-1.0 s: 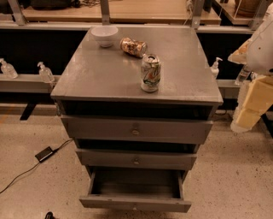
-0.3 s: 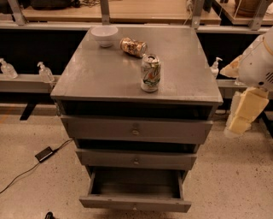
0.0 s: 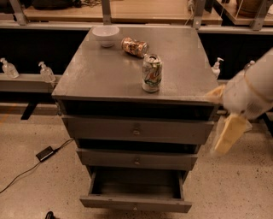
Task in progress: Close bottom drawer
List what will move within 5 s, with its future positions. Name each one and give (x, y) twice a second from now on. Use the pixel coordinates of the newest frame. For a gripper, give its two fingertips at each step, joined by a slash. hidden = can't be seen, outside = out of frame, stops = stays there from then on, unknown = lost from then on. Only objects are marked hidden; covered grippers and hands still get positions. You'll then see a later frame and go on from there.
robot gripper with yellow fingers: (205, 97)/(215, 154) (204, 113)/(215, 169) (195, 134)/(207, 187) (184, 158)/(196, 205) (174, 182)/(185, 217) (160, 194)/(167, 217) (153, 198)/(157, 217) (149, 202)/(151, 217) (148, 204)/(146, 216) (149, 208)/(149, 210) (149, 209)/(149, 211)

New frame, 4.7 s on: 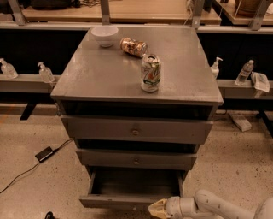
gray bottom drawer: (136, 189) (136, 189) (136, 189) (136, 188) (136, 186) (136, 181) (136, 176) (136, 174) (136, 172) (137, 170) (137, 170)
robot gripper with yellow fingers: (148, 208)/(148, 210) (149, 209)/(150, 211) (151, 208)/(151, 210) (154, 206)/(154, 208) (154, 204)/(154, 206) (155, 198)/(155, 200) (154, 190)/(154, 192) (153, 186)/(153, 188) (153, 184)/(153, 186) (153, 180)/(153, 182) (153, 180)/(153, 182)

